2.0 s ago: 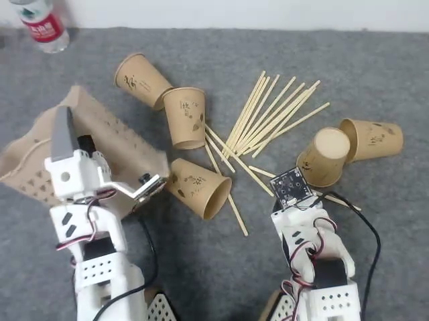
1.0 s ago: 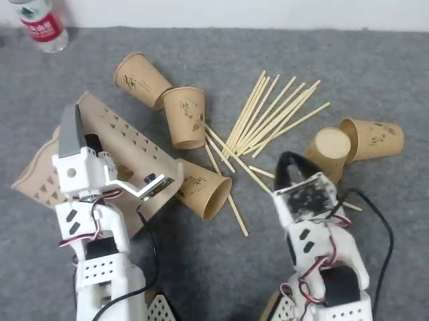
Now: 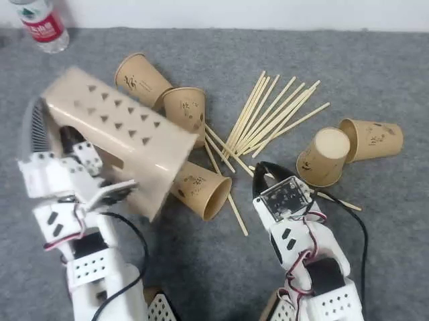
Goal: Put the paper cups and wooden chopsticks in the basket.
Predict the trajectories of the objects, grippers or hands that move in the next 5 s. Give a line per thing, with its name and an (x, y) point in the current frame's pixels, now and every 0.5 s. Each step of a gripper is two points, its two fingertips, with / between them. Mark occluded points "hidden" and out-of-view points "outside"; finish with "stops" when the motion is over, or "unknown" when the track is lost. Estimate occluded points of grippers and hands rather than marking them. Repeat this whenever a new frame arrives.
beige plastic basket: (115, 143) (127, 128) (157, 149) (181, 170) (185, 169) (185, 169) (133, 119) (102, 110) (101, 128) (78, 137) (90, 153)
brown paper cup: (198, 188) (198, 188) hidden hidden hidden hidden (208, 167) (205, 175) (194, 198) (199, 192) (200, 191)
left gripper: (40, 98)/(54, 106) (18, 89)/(31, 89) (68, 100)/(79, 101) (114, 110)/(123, 111) (120, 107)/(129, 109) (121, 104)/(131, 107) (51, 82)/(64, 83) (13, 72)/(30, 72) (25, 80)/(41, 83) (39, 91)/(52, 98) (74, 108)/(83, 113)
right gripper: (257, 164)/(263, 162) (262, 166)/(273, 161) (277, 156)/(307, 141) (268, 149)/(294, 131) (244, 139)/(263, 123) (228, 132)/(240, 123) (220, 165)/(228, 159) (224, 179)/(231, 174) (250, 165)/(256, 160) (262, 154)/(269, 150) (262, 154)/(269, 150)

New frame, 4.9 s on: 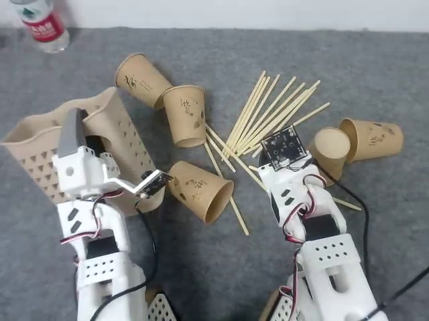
beige plastic basket: (90, 154) (90, 150) (94, 154) (60, 160) (55, 153) (49, 145) (48, 143) (48, 143) (48, 143) (48, 143) (55, 141)
left gripper: (75, 108)/(84, 112) (69, 106)/(79, 114) (59, 104)/(70, 112) (34, 112)/(44, 124) (18, 119)/(27, 127) (3, 126)/(10, 130) (0, 127)/(4, 128) outside outside outside outside

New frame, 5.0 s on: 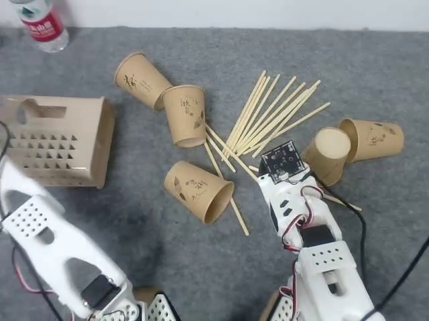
beige plastic basket: (55, 141) (82, 135) (85, 135) (87, 135) (87, 135) (96, 134) (108, 132) (113, 131) (113, 131) (113, 131) (117, 130)
brown paper cup: (144, 81) (144, 81) (144, 81) (145, 80) (145, 80) (149, 76) (168, 64) (190, 55) (202, 51) stops
left gripper: outside (17, 130)/(28, 127) (31, 119)/(44, 115) (23, 115)/(37, 110) (16, 127)/(31, 122) (25, 134)/(39, 129) (41, 118)/(56, 113) (64, 89)/(84, 84) (66, 72)/(87, 68) (34, 106)/(52, 102) (46, 128)/(60, 124)

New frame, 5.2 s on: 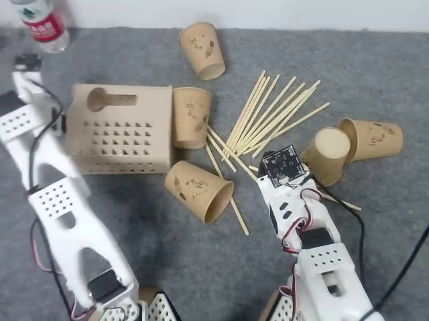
beige plastic basket: (119, 129) (164, 119) (200, 112) (212, 112) (212, 113) (188, 120) (132, 113) (125, 112) stops
brown paper cup: (190, 117) (236, 119) (269, 121) (273, 122) stops
brown paper cup: (200, 191) (215, 197) (223, 201) (223, 202) (223, 204) (216, 216) (208, 216) stops
wooden chopstick: (206, 134) hidden hidden hidden hidden hidden (192, 129) stops
wooden chopstick: (239, 160) hidden hidden hidden hidden (230, 172) (219, 167) stops
left gripper: (62, 127)/(74, 124) (117, 104)/(128, 103) (170, 84)/(181, 84) (192, 90)/(203, 90) (193, 92)/(204, 92) (167, 96)/(176, 95) (110, 80)/(121, 79) (95, 80)/(111, 76) (101, 61)/(128, 55) (188, 84)/(213, 90) (192, 110)/(216, 116)

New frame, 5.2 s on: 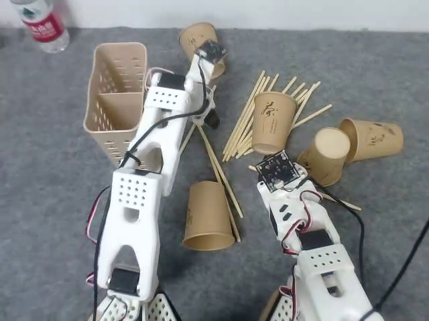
wooden chopstick: (192, 129) (196, 130) hidden hidden hidden (27, 62) (57, 60) (89, 79) (105, 95) (117, 100) (129, 105)
wooden chopstick: (219, 167) (219, 167) (213, 168) (208, 174) (204, 179) stops
left gripper: (194, 120)/(217, 127) (199, 122)/(208, 126) (185, 106)/(191, 108) (185, 78)/(192, 79) (150, 60)/(159, 59) (57, 59)/(67, 58) (51, 57)/(61, 55) (84, 73)/(93, 72) (87, 107)/(98, 105) (81, 144)/(91, 140) (75, 182)/(84, 176)
right gripper: (262, 159)/(268, 155) (262, 159)/(268, 155) (262, 159)/(268, 155) (262, 159)/(268, 155) (261, 160)/(267, 156) (259, 161)/(266, 157) (259, 162)/(265, 158) (259, 162)/(265, 158) (283, 157)/(291, 153) (325, 149)/(334, 145) (366, 140)/(378, 137)

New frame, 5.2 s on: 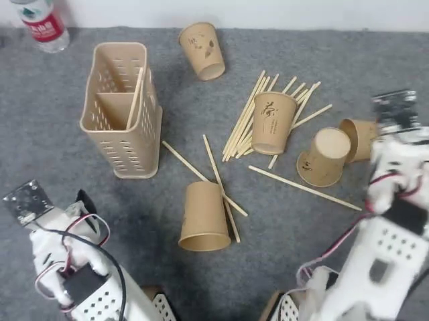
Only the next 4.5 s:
brown paper cup: (324, 158) (325, 156) (327, 154) (327, 154) (317, 161) (298, 162) (318, 157) (318, 160) (321, 160) (329, 156)
left gripper: (72, 197)/(82, 190) (76, 196)/(84, 189) (79, 196)/(87, 188) stops
right gripper: (382, 137)/(395, 134) (369, 135)/(384, 131) (355, 132)/(372, 129) (341, 131)/(358, 128) (326, 135)/(339, 131) (293, 142)/(307, 137) (328, 134)/(354, 123) (338, 125)/(375, 105) (348, 140)/(383, 120) (355, 139)/(398, 120)

